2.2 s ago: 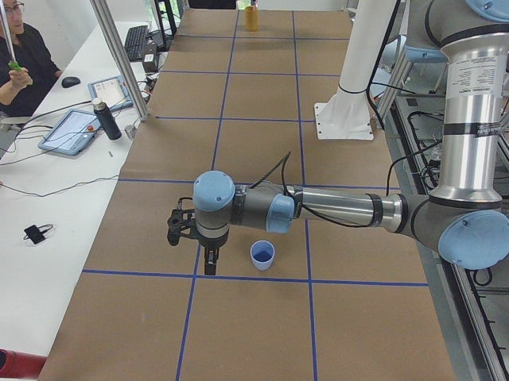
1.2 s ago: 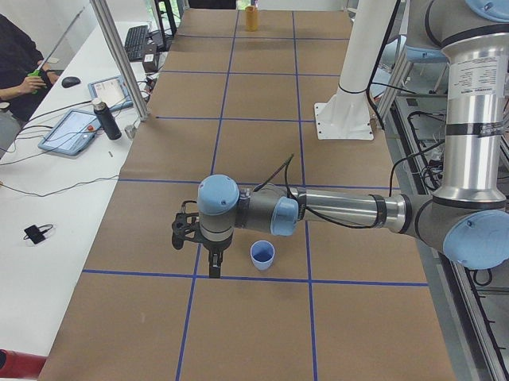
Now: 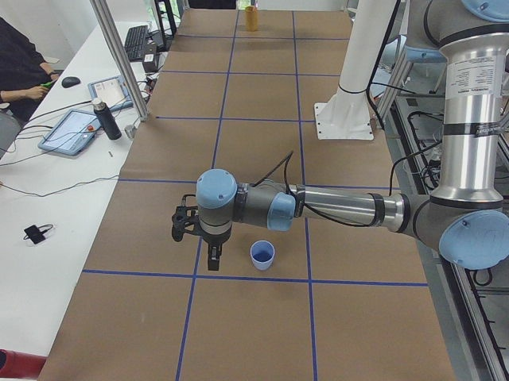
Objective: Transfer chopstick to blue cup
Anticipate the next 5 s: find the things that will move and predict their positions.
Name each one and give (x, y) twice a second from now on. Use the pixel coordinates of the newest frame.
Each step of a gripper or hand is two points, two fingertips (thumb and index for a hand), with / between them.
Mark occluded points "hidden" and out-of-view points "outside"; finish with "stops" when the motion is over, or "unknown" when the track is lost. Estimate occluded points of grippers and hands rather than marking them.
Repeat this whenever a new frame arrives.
blue cup: (262, 255) (262, 255) (262, 255) (262, 255) (262, 255) (261, 252) (252, 228) (236, 182) (220, 136) (216, 111) (226, 111)
human hand on the left: (46, 87)/(49, 91) (46, 87)/(48, 91) (45, 86)/(47, 91) (45, 86)/(47, 91) (45, 86)/(48, 91) (38, 81)/(41, 86) (33, 79)/(37, 84) outside outside outside (6, 60)/(10, 67)
robot's left gripper: (214, 265)/(218, 236) (239, 275)/(239, 247) (256, 274)/(256, 247) (262, 273)/(262, 247) (262, 279)/(262, 254) (261, 271)/(261, 260) (255, 245)/(255, 243) (215, 185)/(215, 184) (204, 132)/(203, 132) (221, 112)/(221, 111) (230, 114)/(230, 113)

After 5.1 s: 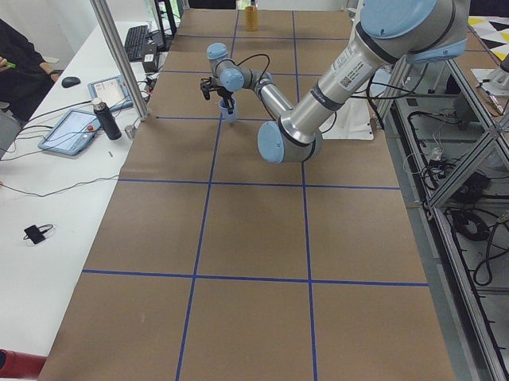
human hand on the left: (6, 60)/(10, 67) (8, 59)/(14, 66) (9, 58)/(16, 66) (10, 58)/(17, 67) (13, 59)/(21, 68) (16, 60)/(24, 69) (16, 61)/(23, 69) (16, 61)/(23, 70) (13, 59)/(20, 68) (12, 58)/(19, 66) (11, 57)/(18, 65)
robot's left gripper: (231, 114)/(231, 113) (233, 111)/(233, 111) (234, 110)/(231, 102) (226, 103)/(222, 90) (220, 102)/(217, 88) (214, 106)/(212, 91) (213, 110)/(212, 94) (215, 110)/(215, 94) (217, 107)/(217, 92) (217, 104)/(217, 87) (217, 101)/(217, 85)
robot's right gripper: (256, 4)/outside (256, 5)/outside (256, 5)/outside (256, 5)/outside outside outside (251, 2)/outside (251, 6)/(261, 3) (253, 8)/(263, 6) (256, 10)/(260, 9) (258, 10)/(259, 9)

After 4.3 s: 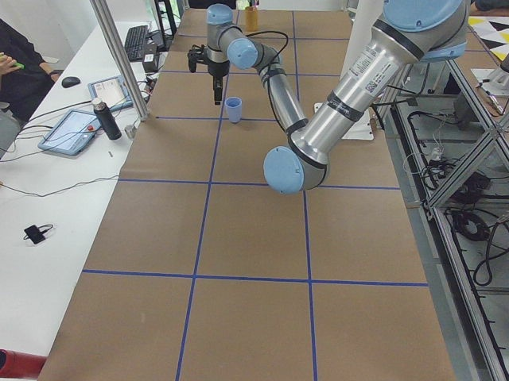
pink chopstick: hidden hidden hidden hidden hidden hidden hidden hidden (239, 72) (240, 79) (241, 86)
robot's left gripper: (217, 105)/(217, 89) (217, 103)/(217, 86) (217, 100)/(217, 84) (217, 98)/(217, 81) (217, 98)/(217, 82) (210, 105)/(210, 88) (203, 134)/(203, 116) (198, 167)/(202, 147) (198, 174)/(201, 154) (196, 180)/(200, 160) (194, 185)/(198, 165)
robot's right gripper: (254, 9)/(262, 8) (258, 10)/(259, 9) (259, 9)/(260, 9) (258, 1)/(259, 1) outside outside (229, 12)/(230, 12) (240, 43)/(241, 43) (253, 62)/(253, 61) (252, 72)/(253, 71) (253, 78)/(253, 77)

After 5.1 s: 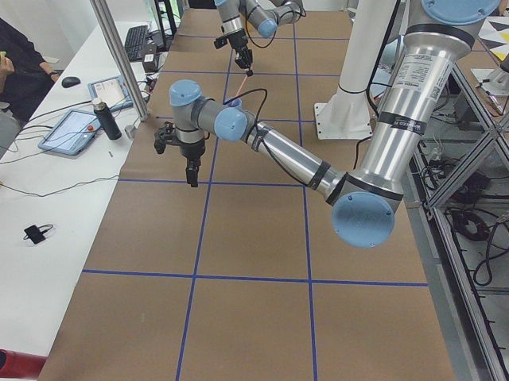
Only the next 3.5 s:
pink chopstick: (241, 87) (241, 95) (240, 102) stops
human hand on the left: (6, 58)/(13, 67) (4, 53)/(8, 64) (2, 49)/(3, 60) (3, 51)/(4, 63) (4, 54)/(5, 64) (4, 57)/(9, 65) outside outside
robot's left gripper: (195, 186)/(198, 166) (195, 187)/(198, 168) (195, 186)/(198, 167) (192, 188)/(196, 168) (192, 217)/(200, 194) (206, 254)/(214, 227) (218, 282)/(224, 254) (220, 281)/(225, 253)
robot's right gripper: (252, 80)/(253, 79) (250, 88)/(253, 85) (239, 86)/(246, 80) (225, 57)/(228, 51) (233, 21)/(231, 14) (253, 7)/outside (258, 4)/outside (257, 4)/outside

